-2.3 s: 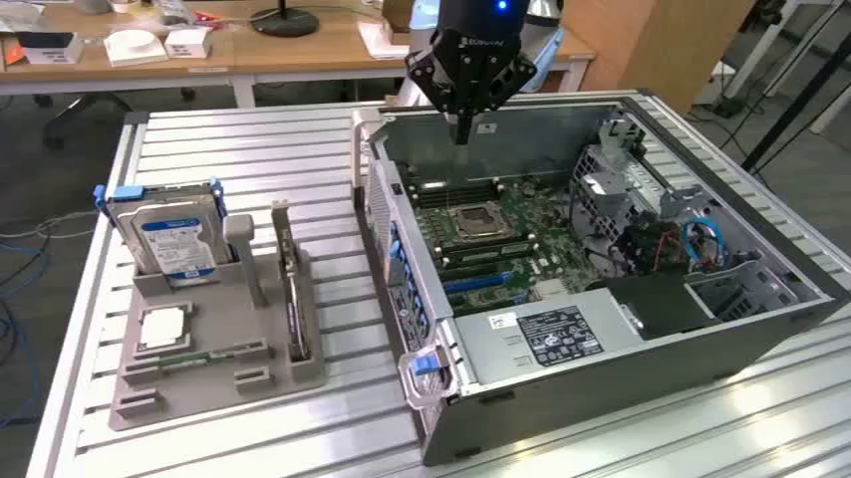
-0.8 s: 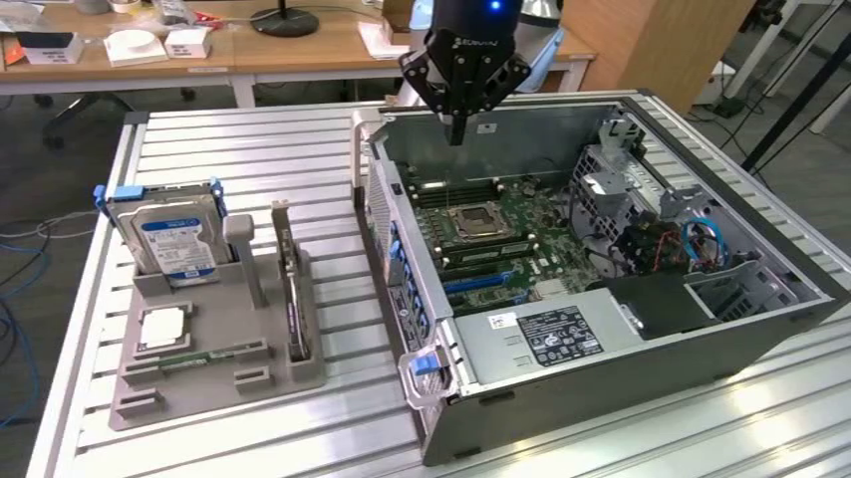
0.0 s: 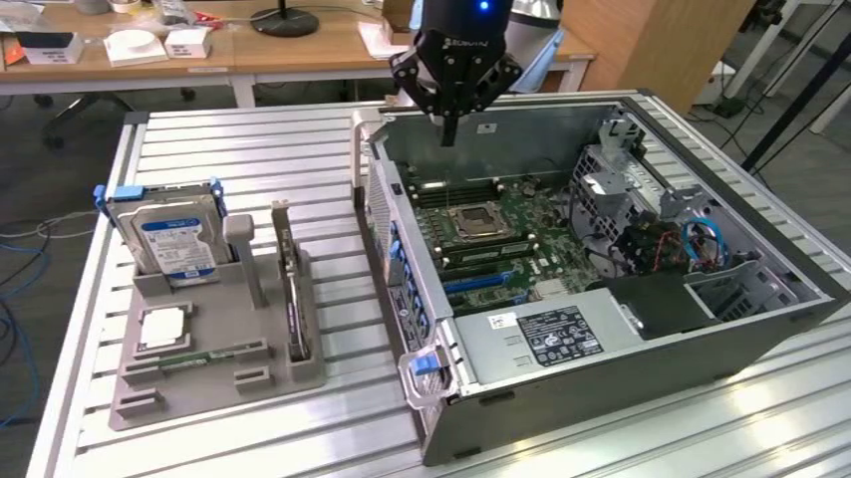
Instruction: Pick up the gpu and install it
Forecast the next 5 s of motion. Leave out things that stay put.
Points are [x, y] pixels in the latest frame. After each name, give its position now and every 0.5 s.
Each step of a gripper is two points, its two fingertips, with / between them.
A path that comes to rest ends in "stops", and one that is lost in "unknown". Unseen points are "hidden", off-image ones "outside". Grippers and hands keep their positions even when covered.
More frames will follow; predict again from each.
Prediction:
gripper: [445, 142]/[445, 142] [440, 142]/[440, 142] [437, 143]/[436, 143] [434, 143]/[434, 143] [431, 143]/[430, 143] [427, 144]/[426, 144] [422, 144]/[422, 144] [416, 145]/[415, 145] [412, 145]/[412, 145] [407, 146]/[406, 146] [402, 147]/[401, 147]

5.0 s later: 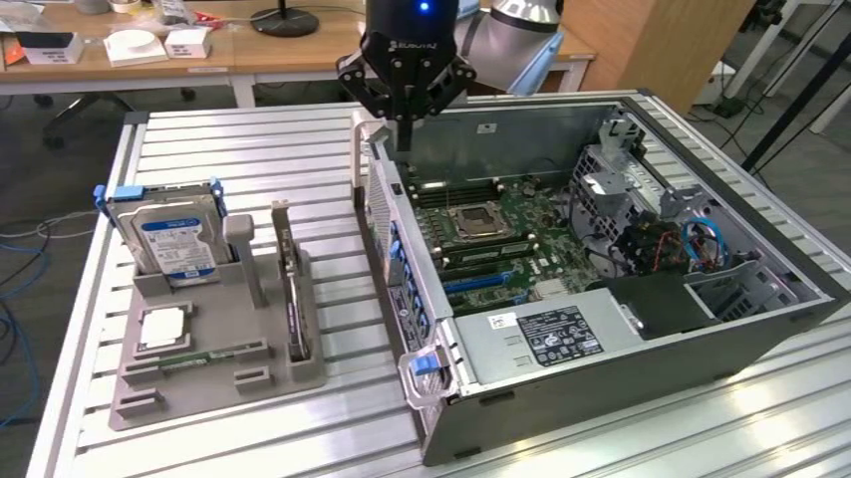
gripper: [402, 147]/[401, 147] [397, 147]/[396, 147] [391, 148]/[390, 148] [386, 148]/[386, 148] [382, 149]/[381, 149] [378, 149]/[377, 149] [373, 150]/[373, 150] [369, 150]/[368, 150] [365, 151]/[364, 151] [359, 151]/[359, 151] [353, 152]/[353, 152]

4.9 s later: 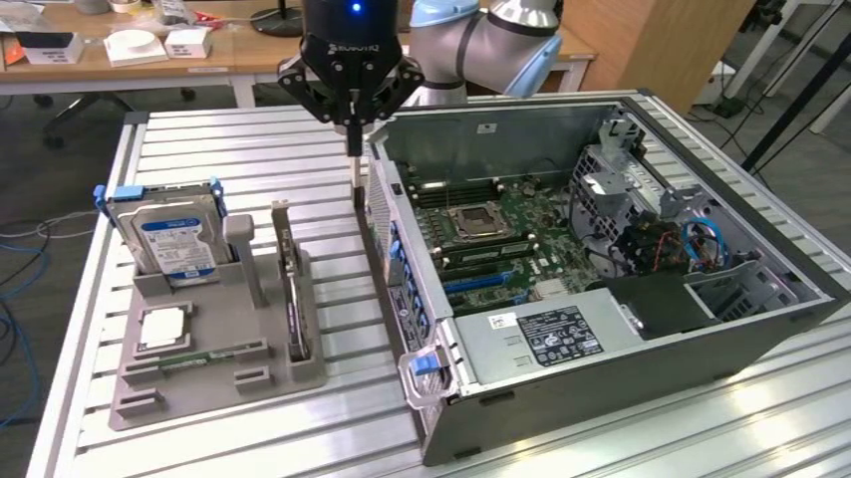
gripper: [354, 152]/[354, 152] [350, 152]/[350, 152] [345, 153]/[344, 154] [337, 155]/[336, 155] [329, 156]/[329, 156] [322, 157]/[321, 157] [315, 158]/[314, 158] [307, 159]/[307, 159] [301, 160]/[300, 160] [295, 160]/[295, 160] [294, 160]/[293, 160]

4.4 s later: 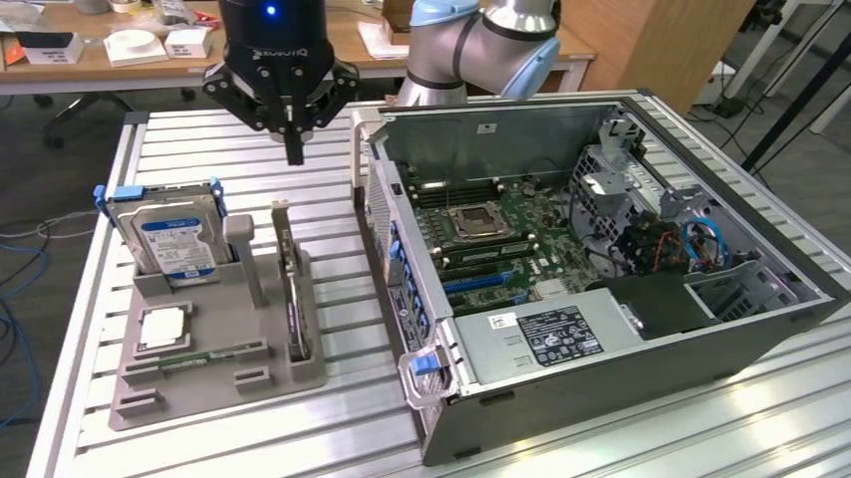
gripper: [296, 160]/[296, 160] [294, 160]/[293, 160] [294, 160]/[293, 161] [292, 162]/[291, 162] [288, 165]/[287, 166] [281, 169]/[281, 169] [274, 172]/[273, 172] [273, 172]/[273, 172] [276, 172]/[270, 172] [287, 171]/[259, 173] [294, 170]/[252, 172]

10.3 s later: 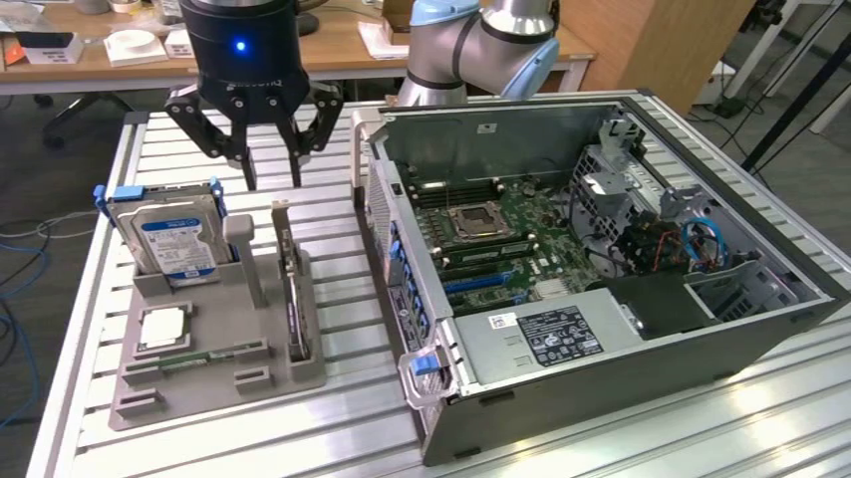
gripper: [295, 182]/[254, 185] [296, 184]/[255, 187] [296, 186]/[255, 189] [296, 188]/[256, 190] [296, 189]/[256, 192] [296, 190]/[256, 193] [297, 192]/[257, 195] [297, 194]/[257, 197] [297, 196]/[258, 199] stops

